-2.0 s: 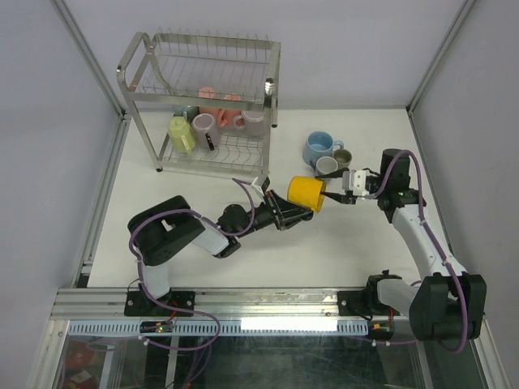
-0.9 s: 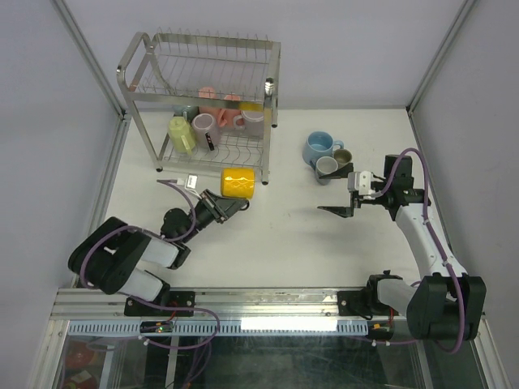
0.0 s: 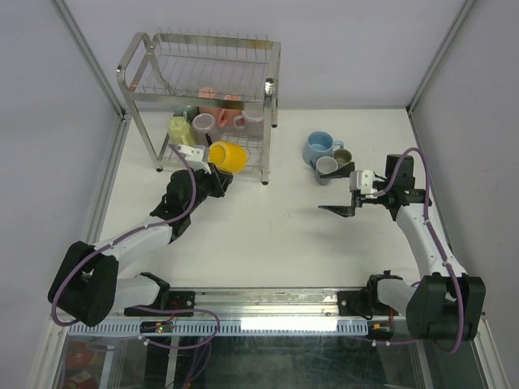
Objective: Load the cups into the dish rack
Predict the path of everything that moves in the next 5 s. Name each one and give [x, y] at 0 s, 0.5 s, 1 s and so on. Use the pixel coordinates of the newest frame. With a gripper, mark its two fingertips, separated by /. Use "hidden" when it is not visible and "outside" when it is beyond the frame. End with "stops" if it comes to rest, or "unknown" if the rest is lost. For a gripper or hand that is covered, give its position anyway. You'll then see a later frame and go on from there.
yellow mug: [228, 157] [236, 147] [236, 139] [235, 136] [234, 134] stops
robot's left gripper: [229, 174]/[231, 175] [233, 163]/[235, 164] [234, 154]/[236, 155] [232, 148]/[234, 149] [231, 148]/[233, 148] [227, 145]/[231, 146] [223, 144]/[228, 145] [217, 140]/[222, 141] [210, 142]/[220, 143] [200, 144]/[221, 145] [199, 166]/[223, 166]

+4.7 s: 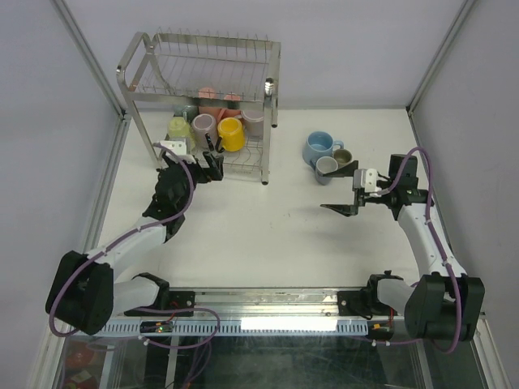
small grey-blue mug: [326, 169] [326, 169] [326, 169] [326, 169] [323, 173] [318, 171] [313, 163] [307, 173] [307, 183] [306, 191] [305, 189]
robot's left gripper: [195, 156]/[222, 156] [207, 180]/[228, 181] [214, 187]/[231, 188] [213, 190]/[230, 191] [216, 190]/[231, 192] [232, 192]/[238, 196] [263, 204]/[261, 208] [283, 208]/[278, 205] [302, 211]/[296, 200] [310, 202]/[306, 194] [314, 201]/[312, 198]
robot's right gripper: [320, 204]/[323, 176] [326, 181]/[334, 159] [330, 163]/[343, 158] [332, 164]/[343, 164] [334, 170]/[334, 170] [328, 169]/[329, 169] [321, 155]/[321, 154] [313, 157]/[313, 156] [311, 170]/[311, 169] [311, 177]/[311, 176] [311, 176]/[311, 175]

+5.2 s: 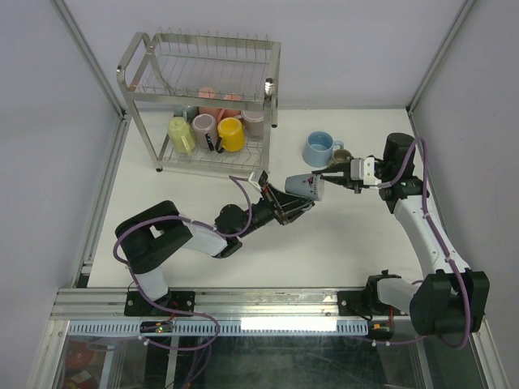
small grey-blue mug: [304, 188] [293, 189] [266, 192] [244, 181] [239, 175] [233, 166] [233, 155] [241, 145] [247, 139] [251, 138] [253, 138]
robot's left gripper: [313, 200]/[312, 198] [303, 202]/[303, 201] [276, 205]/[276, 205] [253, 191]/[254, 192] [241, 186]/[243, 188] [233, 178]/[236, 179] [233, 168]/[236, 169] [241, 155]/[243, 156] [247, 150]/[249, 151] [250, 150]/[253, 150] [252, 149]/[254, 150]
robot's right gripper: [311, 176]/[311, 174] [312, 192]/[311, 171] stops

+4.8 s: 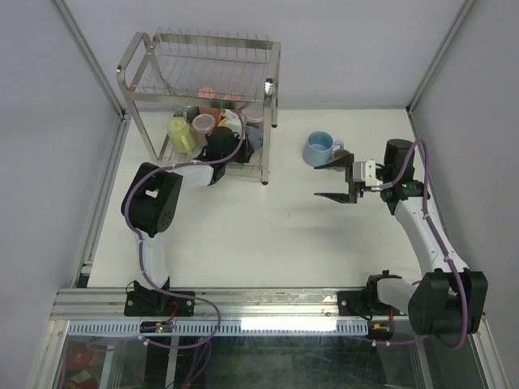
robot's left gripper: [251, 149]/[254, 150] [252, 148]/[255, 149] [250, 145]/[257, 146] [241, 151]/[249, 152] [225, 157]/[242, 161] [213, 167]/[235, 171] [210, 174]/[231, 178] [209, 174]/[230, 179] [206, 175]/[227, 180] stops
robot's right gripper: [314, 192]/[314, 169] [314, 192]/[314, 169] [314, 192]/[314, 168] [315, 192]/[315, 168] [315, 192]/[315, 168] [316, 191]/[316, 167] [317, 189]/[318, 165] [313, 166]/[316, 147] [307, 150]/[317, 137] [309, 159]/[319, 148] [313, 157]/[315, 155]

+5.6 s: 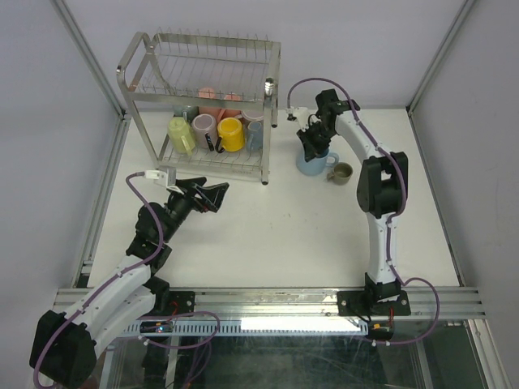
large light blue mug: [314, 159] [311, 154] [310, 166] [308, 161] [307, 154] [308, 150] [308, 147] [309, 146] [310, 144] [307, 149] [286, 151]
robot's left gripper: [206, 177]/[227, 183] [213, 177]/[231, 187] [230, 186]/[238, 195] [257, 202]/[264, 212] [278, 193]/[286, 206] [298, 181]/[308, 195] [310, 166]/[321, 179] [317, 159]/[325, 166] [323, 161]/[325, 163] [319, 167]/[320, 169] [300, 171]/[302, 173]
robot's right gripper: [307, 160]/[308, 159] [310, 154]/[310, 154] [313, 162]/[313, 161] [313, 157]/[313, 157] [317, 148]/[317, 148] [319, 141]/[318, 141] [319, 140]/[319, 140] [320, 139]/[319, 139] [322, 136]/[322, 136] [321, 141]/[320, 141] [323, 144]/[319, 142]

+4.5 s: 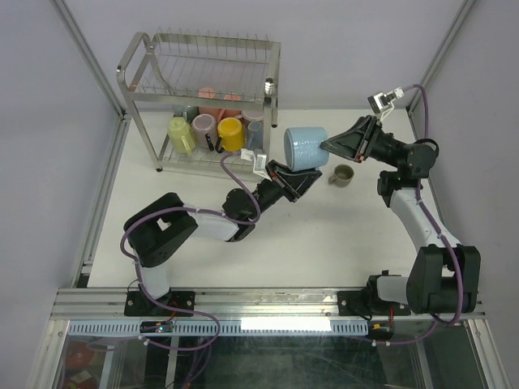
large light blue mug: [307, 149] [284, 152] [255, 158] [231, 166] [229, 171] [229, 159] [230, 152] [232, 145] [236, 144] [237, 147] [238, 150]
robot's left gripper: [318, 168]/[319, 169] [298, 171]/[300, 173] [271, 178]/[272, 180] [241, 182]/[243, 184] [235, 195]/[237, 195] [233, 181]/[236, 182] [224, 174]/[227, 175] [221, 163]/[224, 164] stops
robot's right gripper: [321, 142]/[320, 142] [323, 145]/[319, 142] [320, 149]/[318, 146] [320, 158]/[322, 154] [328, 169]/[336, 156] [331, 175]/[339, 160] [332, 175]/[340, 160] [334, 174]/[341, 160] stops

